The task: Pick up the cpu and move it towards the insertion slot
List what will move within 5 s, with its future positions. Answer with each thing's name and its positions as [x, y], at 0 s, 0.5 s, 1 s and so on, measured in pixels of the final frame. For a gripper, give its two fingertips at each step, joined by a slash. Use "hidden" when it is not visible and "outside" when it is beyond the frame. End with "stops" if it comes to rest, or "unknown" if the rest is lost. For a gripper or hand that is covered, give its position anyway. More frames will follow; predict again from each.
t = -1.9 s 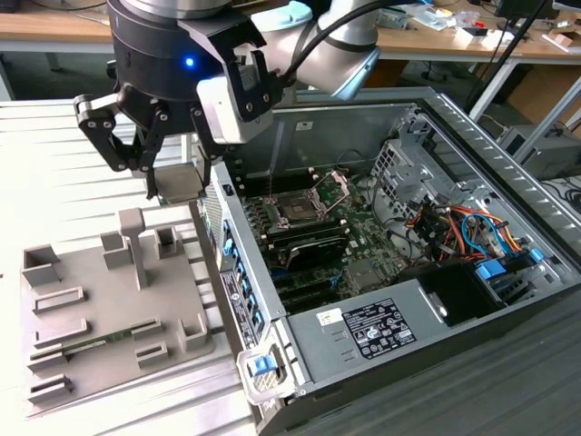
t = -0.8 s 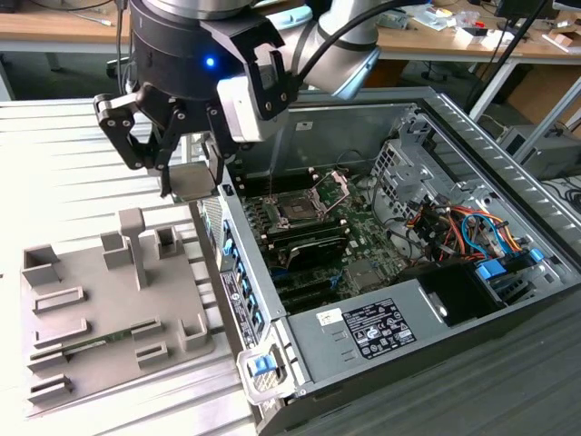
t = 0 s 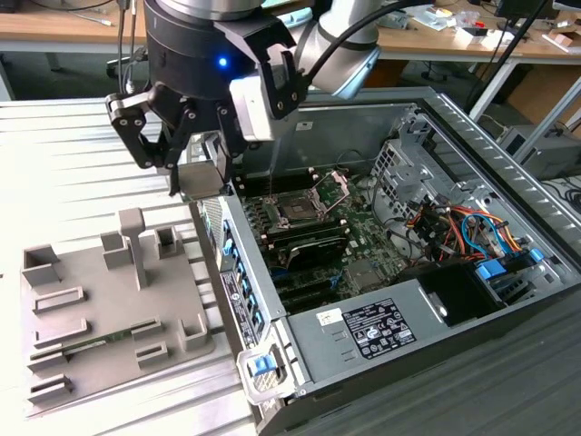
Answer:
square silver CPU: [201, 180] [208, 179] [214, 179] [219, 178] [226, 177] [231, 176] [238, 175] [243, 175] [248, 174] [253, 173] [259, 173]
gripper: [219, 176]/[175, 185] [224, 175]/[181, 184] [232, 174]/[190, 183] [237, 174]/[195, 182] [243, 173]/[201, 182] [247, 173]/[206, 181] [252, 172]/[212, 180] [257, 171]/[217, 180] [262, 171]/[222, 179] [268, 170]/[229, 178] [272, 170]/[234, 177]

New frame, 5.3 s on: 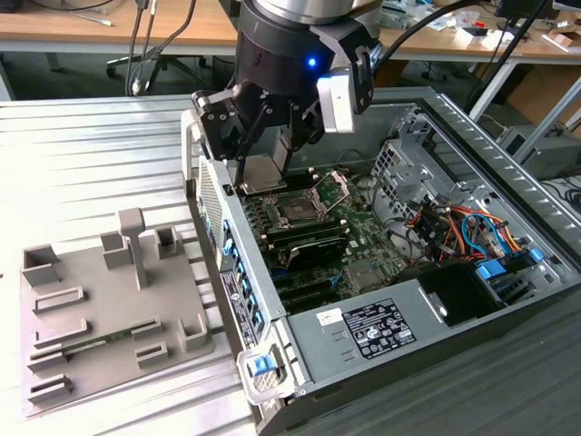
square silver CPU: [262, 173] [266, 172] [271, 172] [276, 171] [280, 171] [285, 170] [289, 170] [293, 169] [298, 168] [303, 168] [308, 167]
gripper: [276, 169]/[237, 177] [280, 169]/[242, 177] [285, 168]/[247, 176] [289, 168]/[252, 175] [294, 167]/[257, 175] [298, 166]/[262, 174] [302, 166]/[266, 173] [306, 166]/[271, 173] [311, 165]/[276, 172] [316, 164]/[281, 172] [321, 164]/[286, 171]

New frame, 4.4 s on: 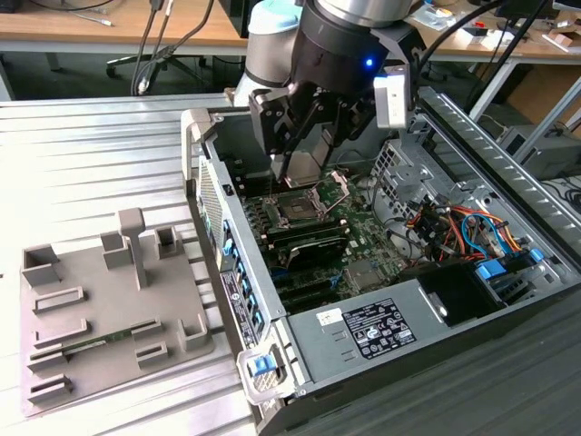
square silver CPU: [302, 168] [307, 168] [311, 167] [316, 166] [320, 166] [325, 165] [332, 165] [338, 164] [344, 163] [350, 162] [355, 162]
gripper: [315, 164]/[281, 172] [319, 164]/[285, 171] [324, 163]/[290, 170] [328, 163]/[294, 170] [332, 162]/[299, 169] [336, 162]/[303, 169] [340, 161]/[308, 168] [344, 161]/[312, 168] [348, 160]/[316, 167] [362, 159]/[332, 165] [366, 158]/[336, 165]

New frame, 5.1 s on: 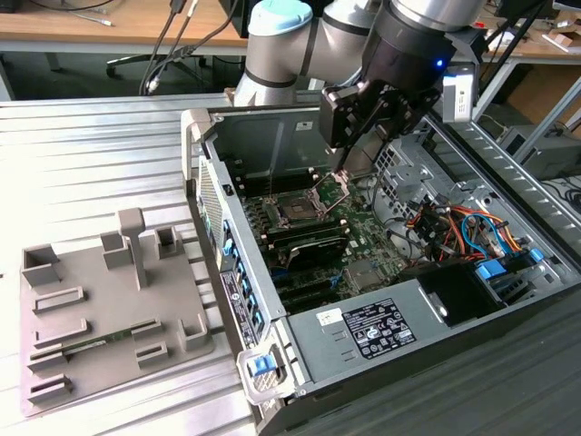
square silver CPU: [356, 162] [359, 161] [363, 161] [367, 160] [371, 160] [375, 159] [378, 159] [382, 158] [385, 158] [389, 157] [393, 157]
gripper: [366, 158]/[337, 165] [370, 158]/[340, 164] [373, 157]/[344, 164] [377, 157]/[348, 163] [380, 157]/[352, 163] [383, 156]/[355, 162] [387, 156]/[359, 162] [390, 155]/[362, 161] [393, 155]/[366, 161] [397, 155]/[370, 160] [401, 154]/[374, 160]

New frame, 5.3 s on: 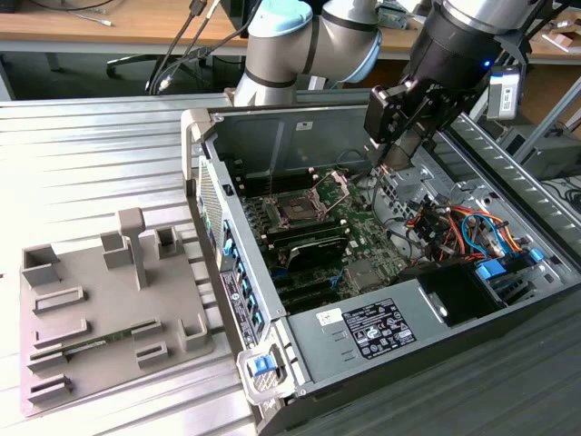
square silver CPU: [395, 157] [398, 156] [401, 156] [403, 156] [405, 155] [408, 155] [410, 155] [413, 155] [415, 154] [417, 154] [420, 154]
gripper: [403, 154]/[376, 160] [405, 154]/[379, 159] [408, 153]/[381, 159] [410, 153]/[384, 159] [412, 153]/[386, 158] [415, 152]/[389, 158] [417, 152]/[391, 158] [419, 152]/[394, 158] [422, 152]/[397, 157] [424, 151]/[399, 157] [427, 151]/[402, 156]

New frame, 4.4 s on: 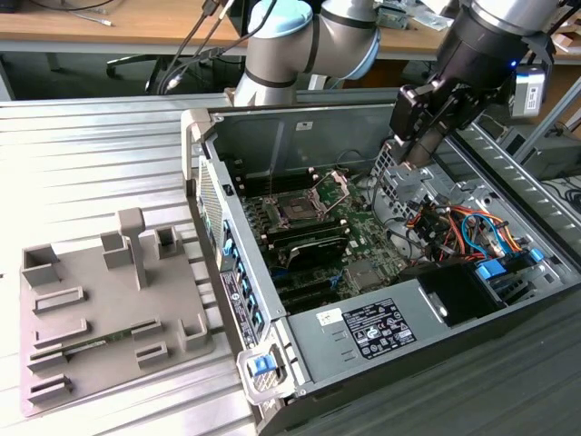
square silver CPU: [417, 154] [420, 154] [422, 153] [425, 153] [428, 153] [430, 153] [432, 152] [435, 152] [438, 152] stops
gripper: [424, 151]/[399, 157] [427, 151]/[402, 157] [429, 151]/[405, 156] [432, 150]/[407, 156] [434, 150]/[410, 155] [437, 150]/[413, 155] [439, 149]/[415, 155] [441, 149]/[417, 155] [443, 149]/[420, 154] stops

